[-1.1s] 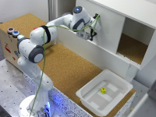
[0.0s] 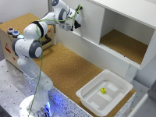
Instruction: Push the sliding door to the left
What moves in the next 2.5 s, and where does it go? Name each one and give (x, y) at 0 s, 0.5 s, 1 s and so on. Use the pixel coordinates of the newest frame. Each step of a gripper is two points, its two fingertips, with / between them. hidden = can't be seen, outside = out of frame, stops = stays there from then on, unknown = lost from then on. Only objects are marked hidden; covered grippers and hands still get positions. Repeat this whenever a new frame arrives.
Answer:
white sliding door with black handle: (81, 16) (80, 16) (78, 15) stops
gripper: (77, 20)/(75, 20) (74, 19)/(72, 18) (73, 18)/(69, 17) (70, 21)/(64, 19) (70, 28)/(65, 25) (74, 34)/(70, 31)

